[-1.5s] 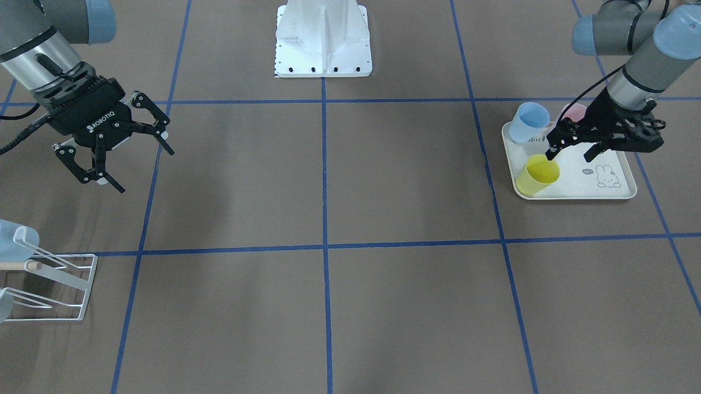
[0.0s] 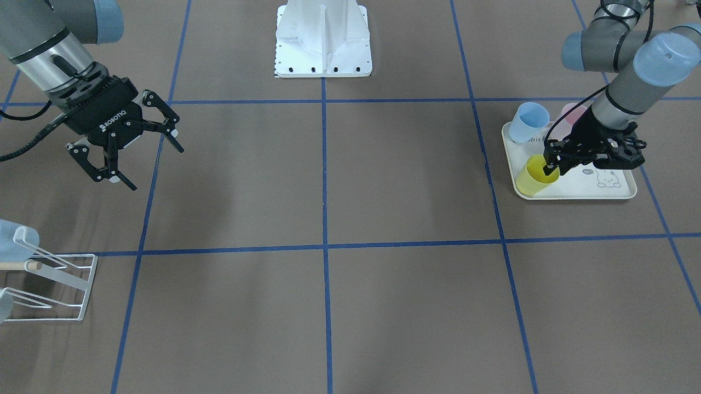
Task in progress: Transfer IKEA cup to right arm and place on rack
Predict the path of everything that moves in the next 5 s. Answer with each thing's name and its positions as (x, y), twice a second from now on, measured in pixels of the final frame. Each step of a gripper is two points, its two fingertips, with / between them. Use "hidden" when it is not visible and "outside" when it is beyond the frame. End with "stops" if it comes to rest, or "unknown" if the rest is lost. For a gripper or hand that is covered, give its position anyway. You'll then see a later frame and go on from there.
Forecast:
yellow cup: (537, 175) (528, 169) (519, 163) (510, 157) (473, 131) (437, 108) (411, 96) (385, 84) (371, 80) (370, 82) (360, 91)
robot's left gripper: (562, 172)/(546, 172) (553, 171)/(553, 171) (566, 170)/(566, 170) (536, 158)/(536, 158) (488, 129)/(488, 129) (454, 101)/(454, 101) (422, 90)/(421, 90) (402, 83)/(401, 83) (396, 81)/(395, 80) (394, 83)/(393, 83) (391, 85)/(390, 84)
robot's right gripper: (180, 152)/(138, 186) (182, 152)/(140, 187) (197, 171)/(162, 210) (237, 174)/(208, 216) (280, 149)/(259, 190) (311, 113)/(298, 153) (341, 93)/(332, 130) (357, 81)/(348, 118) (361, 80)/(353, 115) stops

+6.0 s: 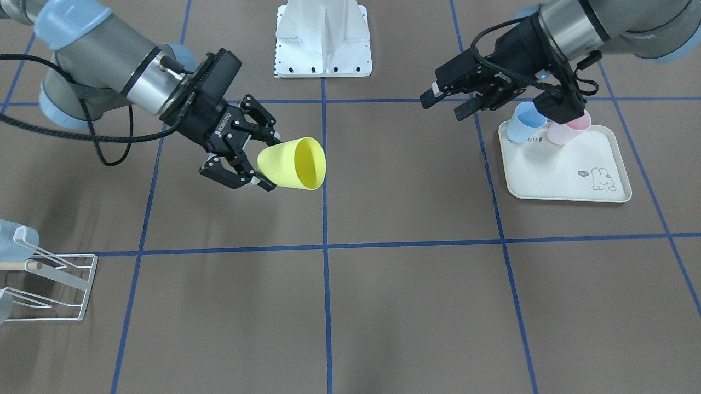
yellow cup: (292, 164) (222, 205) (154, 244) hidden hidden hidden (0, 299) (3, 299) (9, 300) (23, 308) (25, 309)
robot's left gripper: (455, 115)/(423, 103) (527, 143)/(497, 131) (573, 163)/(540, 151) (582, 166)/(548, 154) stops
robot's right gripper: (290, 154)/(277, 184) (208, 199)/(187, 232) (102, 251)/(70, 285) outside outside outside outside outside outside outside outside

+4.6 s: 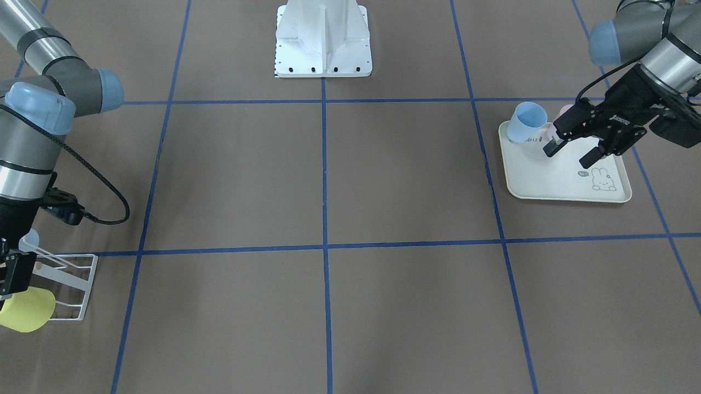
pink cup: (568, 124) (568, 124) (568, 124) (568, 124) (568, 124) (568, 124) (566, 124) (569, 132) (576, 143) (552, 151) (509, 155)
robot's left gripper: (581, 165)/(547, 154) (594, 166)/(559, 153) (645, 163)/(606, 152) (653, 143)/(614, 137) (627, 123)/(591, 117) (605, 123)/(575, 119) (591, 126)/(576, 124) (585, 126)/(584, 126) (599, 138)/(598, 138) (585, 157)/(585, 157) (532, 152)/(532, 152)
robot's right gripper: outside outside/(2, 294) (61, 240)/(36, 264) (146, 198)/(95, 222) (195, 160)/(154, 187) (201, 153)/(161, 181) (201, 154)/(161, 182) (204, 154)/(165, 182) (218, 157)/(180, 185) (252, 167)/(219, 199) (279, 164)/(251, 196)

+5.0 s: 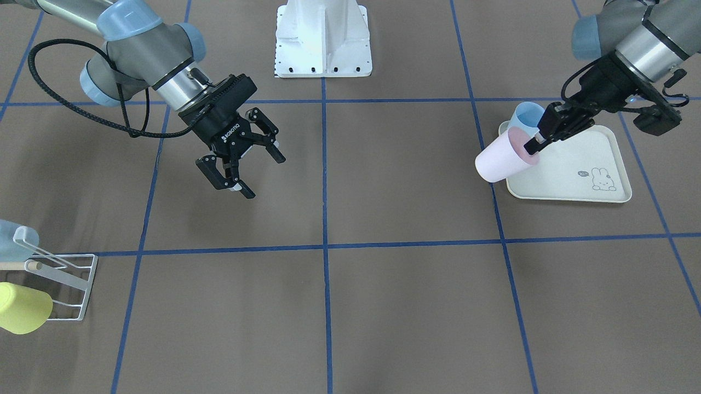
pink cup: (506, 155) (439, 145) (375, 135) (359, 135) (352, 128) (346, 121) (341, 118) (340, 118) (325, 124) (240, 153) (156, 182)
robot's left gripper: (528, 151)/(528, 151) (445, 130)/(444, 130) (399, 130)/(399, 130) (383, 131)/(382, 131) (377, 126)/(377, 126) (370, 117)/(369, 117) (367, 115)/(366, 115) (365, 114)/(365, 114) (386, 120)/(365, 114) (471, 157)/(442, 149) (532, 170)/(501, 162)
robot's right gripper: (281, 163)/(253, 196) (312, 145)/(288, 178) (336, 123)/(314, 156) (341, 116)/(320, 147) (340, 116)/(321, 146) (340, 117)/(321, 146) (340, 120)/(323, 145) (339, 125)/(325, 145) (329, 134)/(314, 154) (264, 174)/(243, 194) (148, 191)/(124, 206)

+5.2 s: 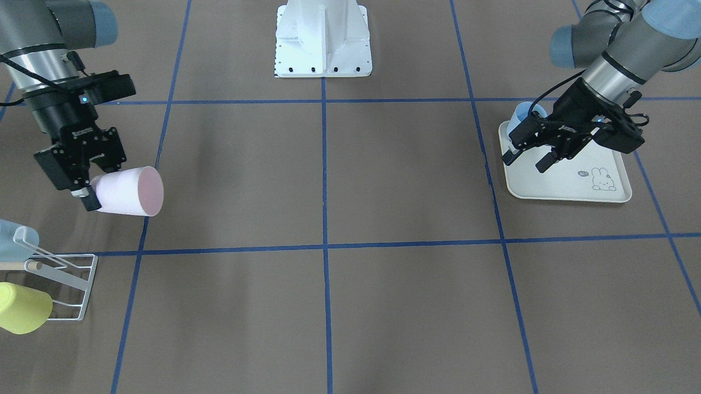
robot's left gripper: (542, 170)/(511, 162) (561, 169)/(528, 161) (562, 169)/(529, 160) (560, 169)/(527, 160) (560, 169)/(527, 161) (560, 170)/(527, 162) (559, 170)/(526, 162) (559, 170)/(526, 162) (559, 170)/(526, 162) (566, 170)/(533, 162) (605, 166)/(569, 157)
robot's right gripper: (106, 196)/(82, 211) outside outside outside outside outside outside outside outside outside outside

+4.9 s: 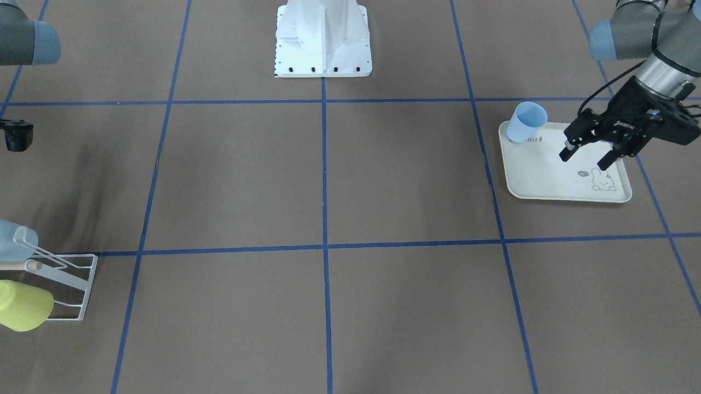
light blue cup: (527, 121) (527, 121) (527, 121) (527, 121) (527, 121) (527, 121) (527, 121) (527, 121) (493, 121) (458, 120) (424, 119)
robot's left gripper: (599, 168)/(563, 159) (607, 159)/(571, 151) (585, 148)/(551, 140) (581, 126)/(549, 118) (572, 118)/(540, 111) (559, 119)/(537, 114) (548, 119)/(542, 117) (547, 119)/(547, 119) (551, 125)/(550, 125) (505, 127)/(505, 127) (447, 113)/(447, 113)
robot's right gripper: outside (31, 194)/outside (84, 168)/(33, 194) (101, 156)/(55, 184) (105, 154)/(61, 182) (107, 154)/(63, 182) (107, 154)/(63, 182) (109, 154)/(65, 182) (143, 166)/(103, 198) (200, 165)/(169, 201) (233, 152)/(209, 189)

